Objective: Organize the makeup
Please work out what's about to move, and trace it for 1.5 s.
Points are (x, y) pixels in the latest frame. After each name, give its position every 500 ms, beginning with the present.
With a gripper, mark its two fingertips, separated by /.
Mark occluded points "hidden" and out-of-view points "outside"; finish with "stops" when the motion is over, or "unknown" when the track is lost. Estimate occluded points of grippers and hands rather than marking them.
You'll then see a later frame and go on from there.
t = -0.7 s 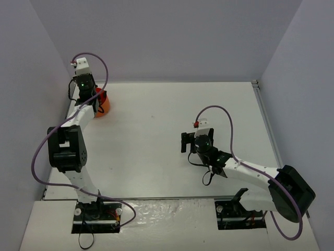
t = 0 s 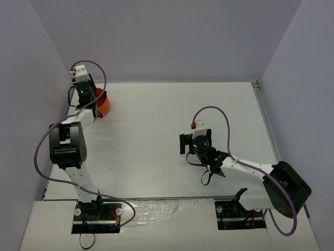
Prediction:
robot's left gripper: (83, 83)/(88, 81) (61, 80)/(82, 72) (45, 127)/(71, 117) (68, 148)/(93, 143)
robot's right gripper: (181, 142)/(199, 139) (186, 130)/(205, 127) (209, 121)/(231, 121) (217, 123)/(240, 124)

